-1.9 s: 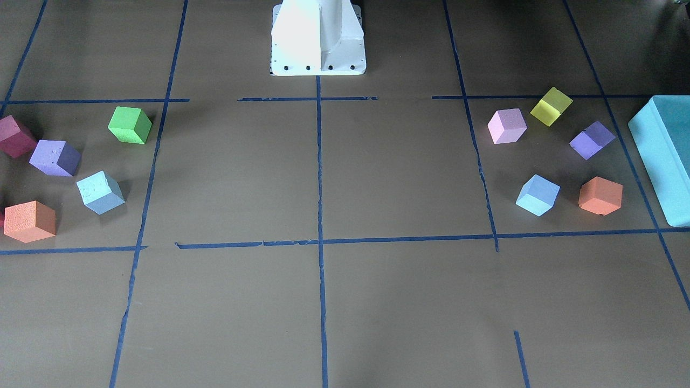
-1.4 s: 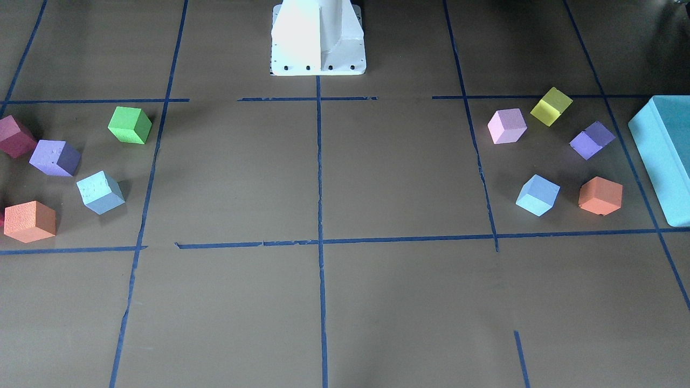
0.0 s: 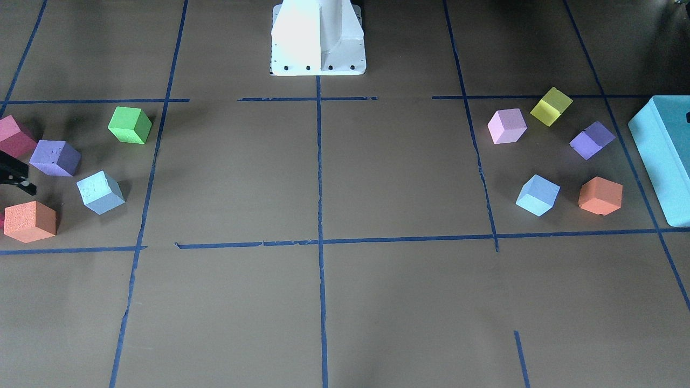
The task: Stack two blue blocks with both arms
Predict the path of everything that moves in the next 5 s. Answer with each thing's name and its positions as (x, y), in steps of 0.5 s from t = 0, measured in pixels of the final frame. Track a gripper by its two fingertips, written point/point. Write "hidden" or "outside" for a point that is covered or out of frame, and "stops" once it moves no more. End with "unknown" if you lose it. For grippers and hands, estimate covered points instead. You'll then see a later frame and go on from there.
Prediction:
light blue block: (100, 192) (100, 192) (101, 192) (102, 192) (171, 188) (241, 184) (310, 180) (316, 180) stops
robot's left gripper: outside/(686, 122) outside/(672, 121) outside/(668, 121) outside/(666, 120) outside/(666, 120) outside/(661, 121) outside/(659, 122) outside/(660, 126) (684, 151)/(647, 135) (644, 178)/(607, 165) (603, 202)/(564, 188)
robot's right gripper: (69, 192)/(27, 209) (111, 185)/(72, 202) (122, 182)/(85, 198) (116, 185)/(91, 196) (166, 186)/(145, 194) (288, 173)/(267, 176) (327, 178)/(306, 177) (330, 178)/(308, 177) (337, 161)/(299, 163) (263, 137)/(224, 141) (235, 142)/(196, 145)

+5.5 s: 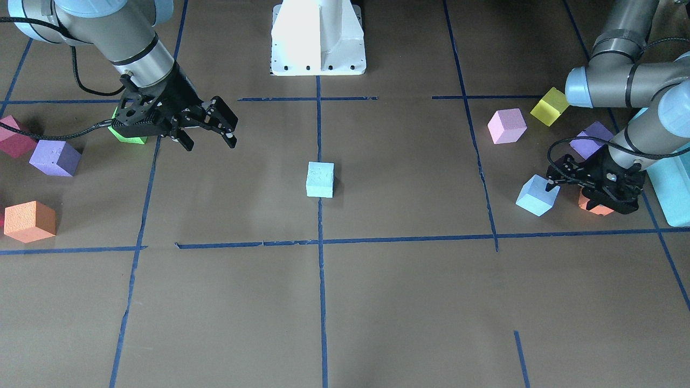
light blue block: (538, 195) (537, 195) (536, 195) (535, 195) (460, 182) (385, 170) (355, 165) (336, 164) (318, 162) stops
robot's left gripper: (576, 208)/(540, 189) (560, 202)/(526, 183) (550, 200)/(518, 181) (544, 199)/(521, 187) (514, 198)/(492, 189) (399, 173)/(376, 168) (343, 154)/(319, 149) (334, 158)/(310, 154) (330, 163)/(306, 159) stops
robot's right gripper: (233, 149)/(194, 152) (235, 150)/(196, 152) (236, 150)/(197, 152) (240, 150)/(201, 153) (228, 147)/(189, 150) (164, 149)/(123, 153) (151, 153)/(109, 158) (150, 154)/(108, 158) stops

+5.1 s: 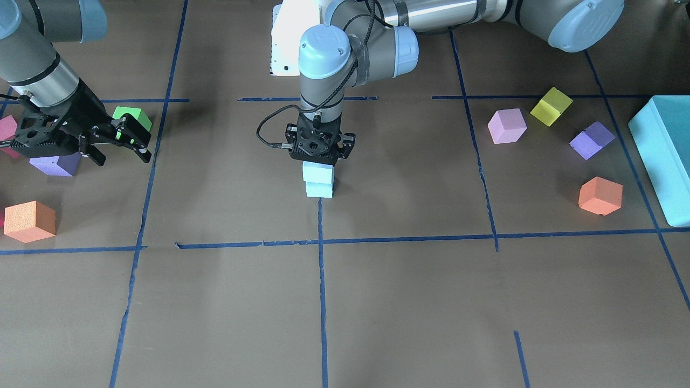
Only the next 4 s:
robot's left gripper: (329, 166)/(306, 162) (338, 167)/(300, 161) (357, 154)/(315, 147) (455, 147)/(410, 138) (652, 156)/(605, 142) outside outside outside outside
robot's right gripper: (148, 159)/(106, 162) (147, 161)/(105, 163) (145, 161)/(103, 164) (99, 166)/(54, 171) outside outside outside outside outside

